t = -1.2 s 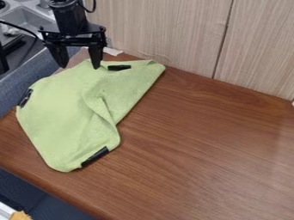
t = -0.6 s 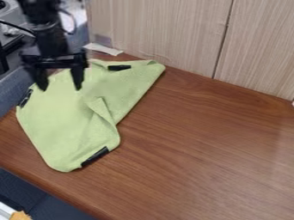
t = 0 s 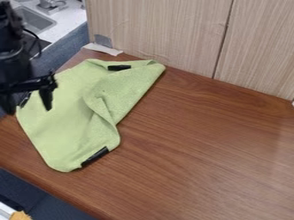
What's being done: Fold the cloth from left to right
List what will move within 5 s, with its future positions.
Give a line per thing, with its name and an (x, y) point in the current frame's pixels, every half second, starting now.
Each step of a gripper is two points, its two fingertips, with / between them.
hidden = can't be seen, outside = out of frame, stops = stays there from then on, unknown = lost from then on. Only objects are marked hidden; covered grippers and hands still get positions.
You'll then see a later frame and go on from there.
light green cloth: (82, 108) (82, 108) (82, 107) (80, 105) (79, 105) (91, 99) (103, 93) (107, 91) stops
black robot gripper: (11, 114)/(49, 110) (3, 125)/(36, 119) (14, 126)/(37, 124) (22, 121)/(31, 121) (21, 109)/(29, 109) (63, 105)/(70, 105) (105, 100)/(112, 101) (121, 98)/(132, 100) (120, 98)/(137, 103) (119, 99)/(143, 105) (119, 99)/(147, 107)

